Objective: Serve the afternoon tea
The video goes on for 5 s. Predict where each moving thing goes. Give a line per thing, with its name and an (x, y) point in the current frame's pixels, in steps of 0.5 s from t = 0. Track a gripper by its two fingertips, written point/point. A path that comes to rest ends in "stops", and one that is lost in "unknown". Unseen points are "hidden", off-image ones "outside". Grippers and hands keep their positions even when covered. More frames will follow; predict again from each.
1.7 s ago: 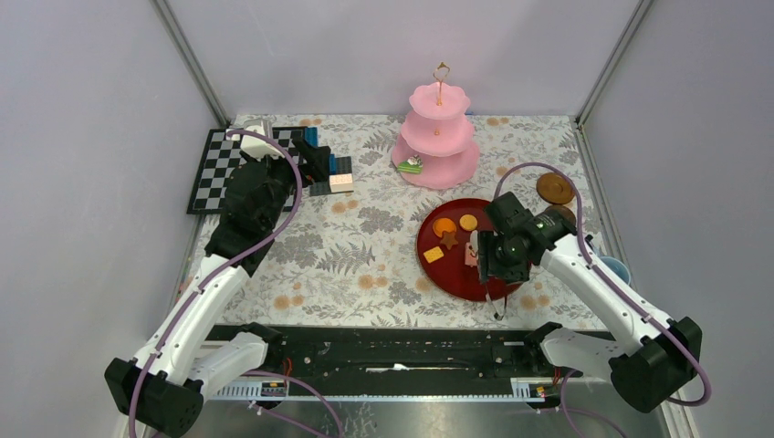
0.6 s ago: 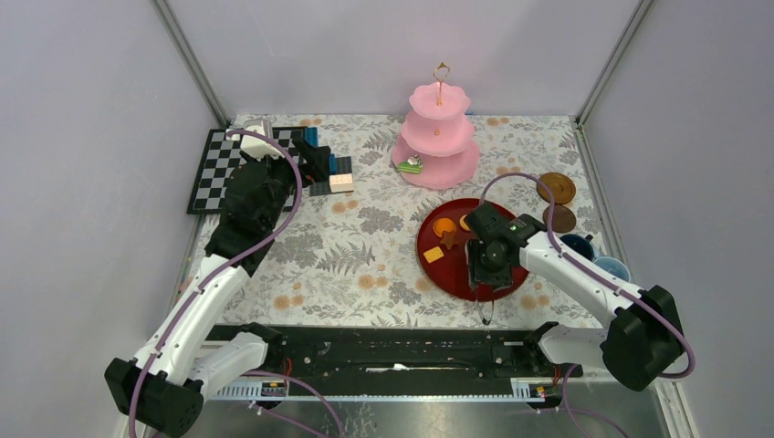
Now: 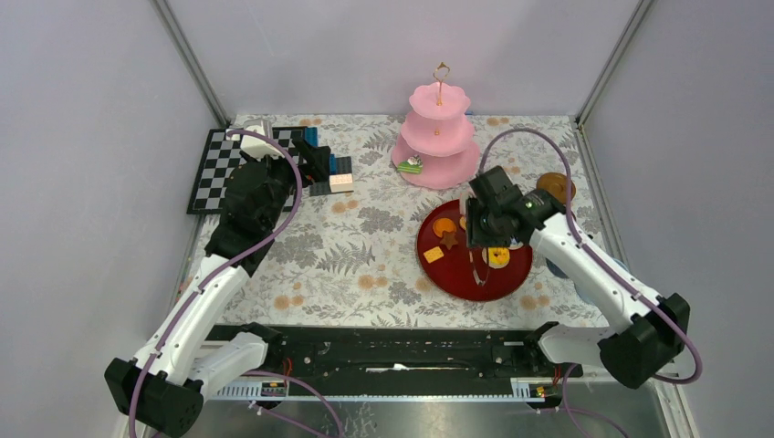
metal serving tongs: (474, 240) (466, 211) (457, 194) (452, 190) (456, 193) (466, 208) (477, 261) (493, 270) (497, 277) (491, 282) (490, 282)
pink cake slice: (467, 207) hidden hidden hidden hidden (446, 167) stops
robot's right gripper: (469, 243)/(485, 244) (457, 216)/(472, 215) (450, 201)/(464, 201) (448, 199)/(462, 198) (446, 199)/(465, 198) (458, 217)/(478, 217) (466, 270)/(488, 273) (486, 269)/(507, 279) (484, 285)/(508, 295) (478, 289)/(501, 298) (479, 289)/(498, 297)

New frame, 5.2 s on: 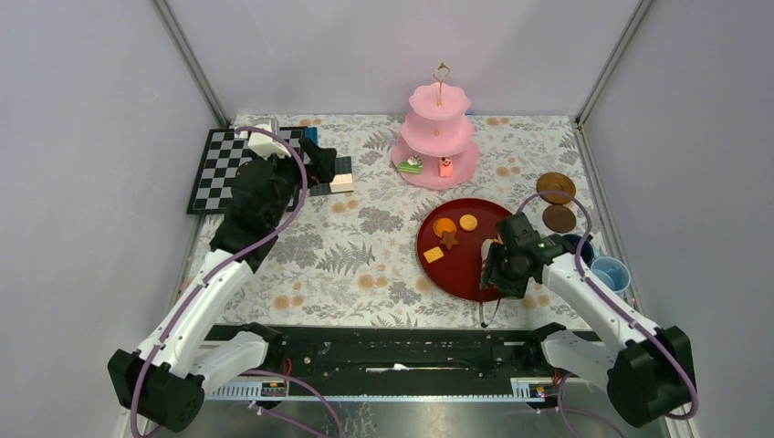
metal serving tongs: (491, 281) (491, 228) (479, 181) (468, 162) (462, 152) (463, 152) (470, 165) (492, 206) (502, 266) (499, 279) (498, 267)
yellow donut: (497, 249) (498, 186) (484, 142) (470, 128) (463, 124) stops
robot's right gripper: (481, 288)/(499, 295) (481, 234)/(499, 238) (470, 186)/(486, 189) (460, 169)/(475, 171) (455, 158)/(471, 159) (454, 157)/(474, 159) (461, 166)/(480, 168) (480, 211)/(503, 216) (490, 273)/(513, 283) (484, 281)/(506, 293) (485, 273)/(508, 285)

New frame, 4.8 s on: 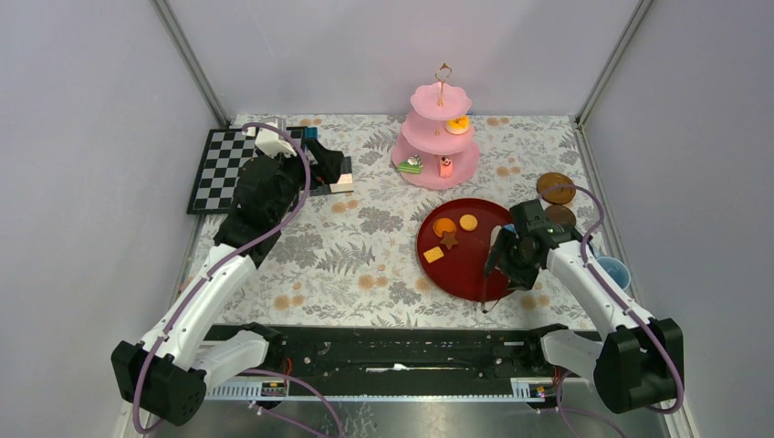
metal serving tongs: (498, 269) (498, 263) (498, 257) (498, 254) (500, 253) (502, 252) (500, 253) (491, 257) (472, 234) (450, 203) (442, 186)
blue donut: (512, 235) hidden hidden hidden hidden hidden (507, 219) (496, 221) (473, 197) (447, 165) (439, 150)
robot's right gripper: (485, 274)/(507, 286) (487, 271)/(509, 282) (486, 267)/(509, 277) (486, 264)/(509, 271) (492, 264)/(511, 269) (495, 260)/(512, 265) (491, 260)/(508, 266) (479, 268)/(497, 272) (458, 236)/(475, 238) (441, 212)/(458, 213) (430, 192)/(447, 193)

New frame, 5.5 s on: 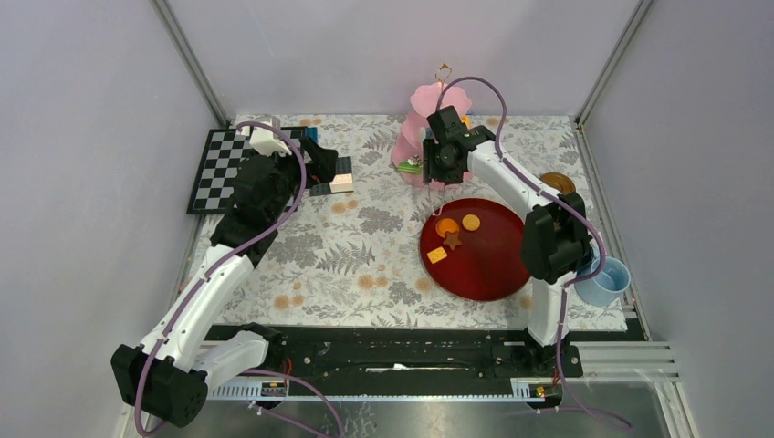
metal serving tongs: (435, 171) (431, 168) (430, 168) (429, 166) (430, 166) (432, 167) (442, 182) (453, 200) (457, 225) (459, 246) (459, 254)
robot's right gripper: (427, 182)/(444, 183) (423, 182)/(439, 183) (421, 178)/(437, 179) (420, 174)/(439, 175) (421, 175)/(441, 176) (421, 175)/(443, 176) (425, 181)/(446, 181) (444, 211)/(466, 210) (463, 271)/(486, 270) (456, 270)/(478, 269) (455, 270)/(477, 267)

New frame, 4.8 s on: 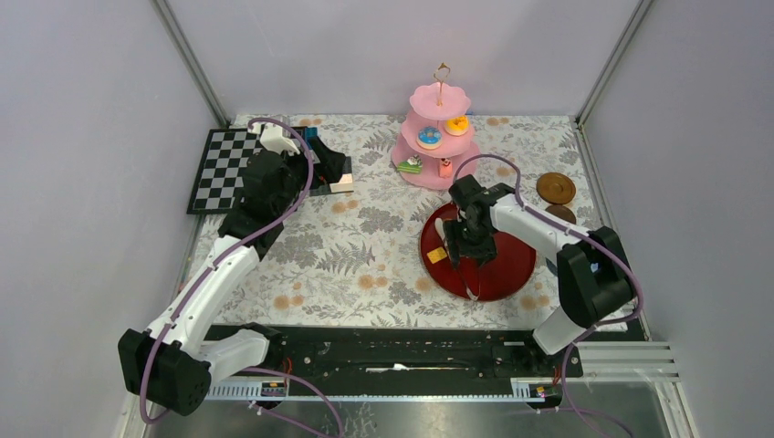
metal serving tongs: (460, 256) (458, 251) (460, 249) (471, 231) (470, 184) (464, 169) (460, 166) (473, 199) (486, 240) (472, 269) (468, 272)
round orange pastry: hidden hidden hidden (461, 198) (464, 145) (459, 135) (453, 139) stops
robot's right gripper: (454, 269)/(476, 266) (453, 262)/(474, 258) (458, 262)/(475, 258) (465, 245)/(481, 243) (464, 189)/(480, 189) (453, 177)/(471, 177) (452, 177)/(472, 177) (461, 186)/(482, 186) (478, 260)/(500, 259) (464, 282)/(485, 281) (461, 283)/(483, 281)

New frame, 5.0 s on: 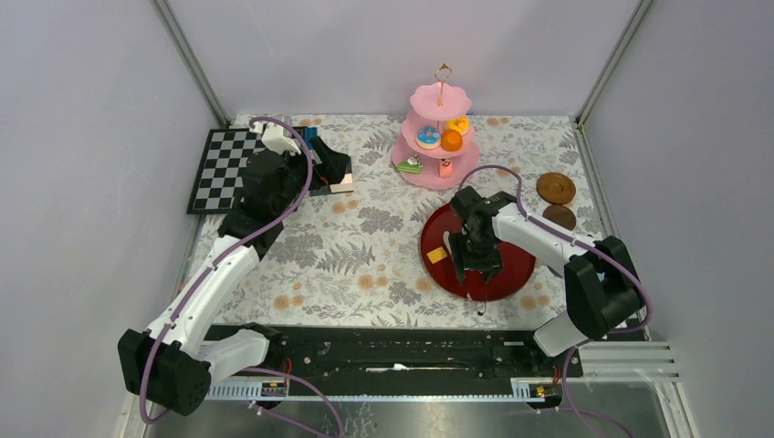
metal serving tongs: (468, 272) (467, 270) (469, 259) (473, 204) (465, 139) (461, 137) (469, 139) (481, 176) (477, 259) stops
robot's right gripper: (461, 283)/(483, 281) (460, 282)/(479, 280) (464, 277)/(481, 275) (466, 211)/(484, 209) (455, 145)/(472, 144) (453, 151)/(472, 150) (455, 143)/(475, 142) (475, 207)/(496, 206) (469, 278)/(491, 276) (472, 267)/(495, 264) (473, 261)/(496, 260)

